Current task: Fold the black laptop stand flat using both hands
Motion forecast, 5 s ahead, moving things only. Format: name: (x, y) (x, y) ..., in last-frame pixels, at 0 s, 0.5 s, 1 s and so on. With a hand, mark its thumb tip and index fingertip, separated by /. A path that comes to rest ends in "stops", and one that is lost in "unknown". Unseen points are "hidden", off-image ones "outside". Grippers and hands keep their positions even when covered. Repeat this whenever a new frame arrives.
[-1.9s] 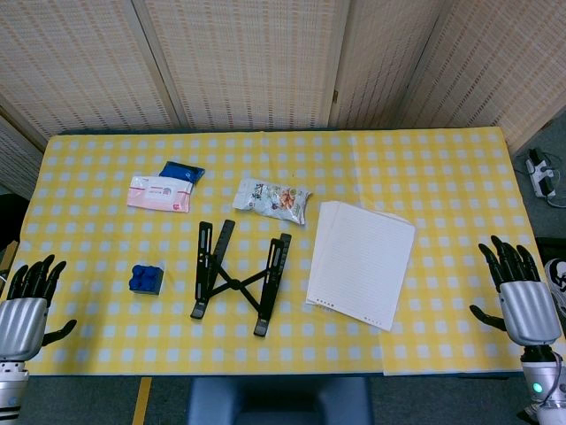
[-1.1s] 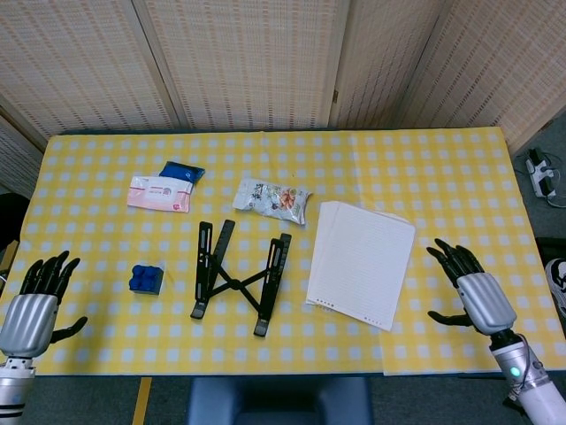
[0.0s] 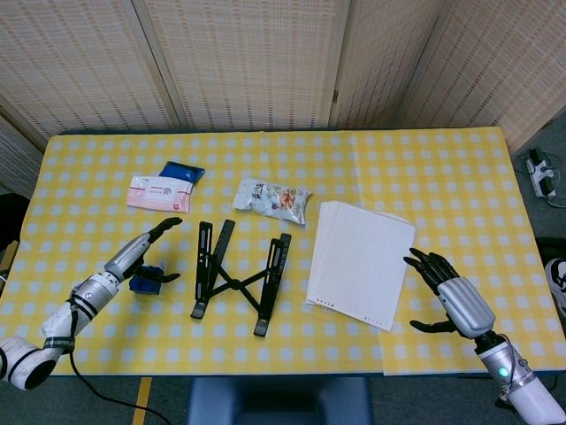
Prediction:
black laptop stand: (240, 278) (240, 278) (241, 281) (239, 289) (238, 294) (238, 297) stops
left robot hand: (180, 274)/(182, 220) (198, 256)/(203, 216) (198, 276)/(214, 237) (200, 305)/(218, 261) (200, 325)/(220, 276) (200, 336)/(221, 285) (198, 336)/(219, 285) (198, 337)/(220, 286) (200, 337)/(222, 287) stops
right robot hand: (410, 322)/(404, 258) (411, 321)/(405, 257) (393, 311)/(380, 249) (369, 303)/(352, 241) (342, 322)/(317, 260) (313, 339)/(280, 277) (287, 348)/(250, 286) (280, 348)/(245, 292) (281, 353)/(248, 302) (284, 352)/(253, 308) (284, 351)/(252, 311)

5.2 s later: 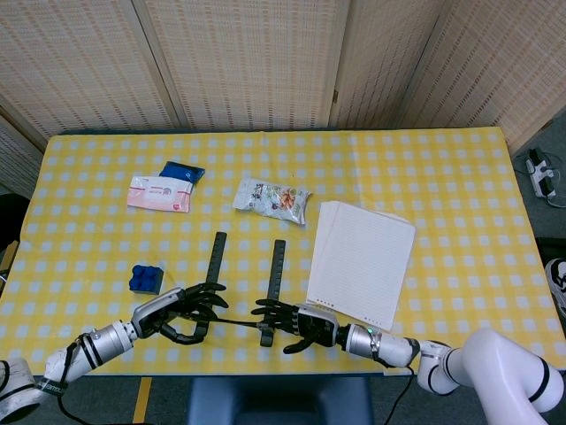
left robot hand: (203, 338)/(225, 288) (198, 334)/(218, 281) (187, 329)/(203, 275) (190, 328)/(204, 280) (194, 323)/(205, 285) (196, 322)/(207, 288) (196, 322)/(207, 289) (197, 324)/(210, 294) (199, 328)/(207, 293) (192, 326)/(200, 287) (179, 319)/(192, 282)
right robot hand: (284, 351)/(251, 312) (286, 361)/(252, 312) (286, 363)/(249, 307) (289, 364)/(249, 305) (291, 362)/(251, 303) (293, 360)/(254, 301) (294, 359)/(256, 300) (296, 356)/(260, 297) (299, 352)/(266, 293) (290, 341)/(259, 281) (272, 324)/(243, 263)

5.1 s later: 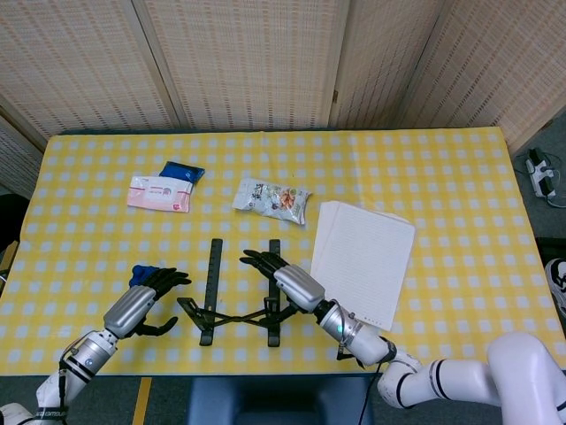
black laptop stand: (240, 300) (242, 293) (242, 291) (242, 291) (242, 291) (244, 292) (252, 295) (257, 296) stops
left robot hand: (177, 318)/(191, 282) (170, 304)/(184, 267) (173, 274)/(192, 240) (181, 267)/(199, 227) (194, 269)/(208, 226) (207, 273)/(219, 229) (216, 279)/(228, 234) (220, 283)/(233, 237) (222, 285)/(235, 240) (224, 285)/(237, 242) (226, 286)/(240, 243)
right robot hand: (269, 321)/(240, 259) (283, 287)/(275, 224) (307, 305)/(281, 253) (307, 320)/(273, 278) (301, 316)/(270, 273) (295, 309)/(268, 264) (296, 311)/(270, 266) (296, 313)/(271, 269) (298, 313)/(273, 270) (294, 313)/(268, 271) (289, 313)/(262, 271)

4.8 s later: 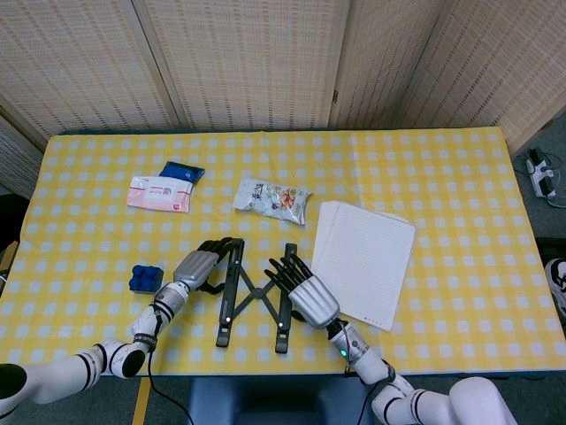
left robot hand: (225, 285)/(239, 243) (229, 288)/(242, 244) (233, 289)/(246, 248) (227, 286)/(239, 243) (207, 276)/(213, 227) (183, 265)/(185, 213) (177, 265)/(177, 213) (174, 264)/(173, 214) (175, 266)/(174, 215) (177, 267)/(175, 216) (180, 267)/(179, 216)
right robot hand: (291, 313)/(264, 271) (286, 313)/(259, 271) (278, 313)/(250, 274) (276, 313)/(248, 276) (277, 314)/(242, 283) (268, 315)/(227, 301) (267, 317)/(221, 307) (266, 317)/(218, 307) (264, 315)/(219, 306) (265, 312)/(225, 304) (270, 312)/(233, 302)

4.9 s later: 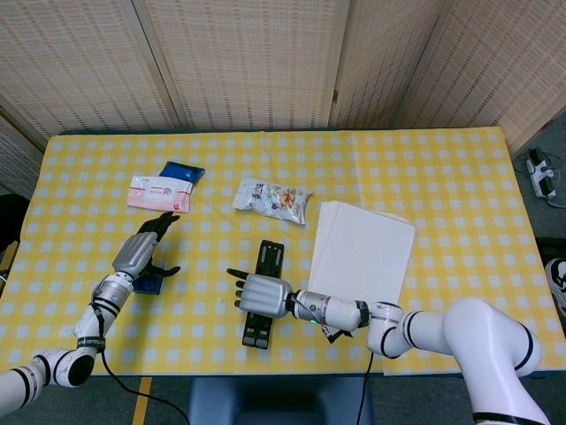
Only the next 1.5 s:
left robot hand: (180, 267)/(180, 217) (179, 266)/(179, 214) (141, 254)/(137, 202) (99, 271)/(88, 218)
right robot hand: (270, 312)/(235, 304) (270, 313)/(225, 297) (316, 280)/(291, 249) (408, 279)/(395, 221)

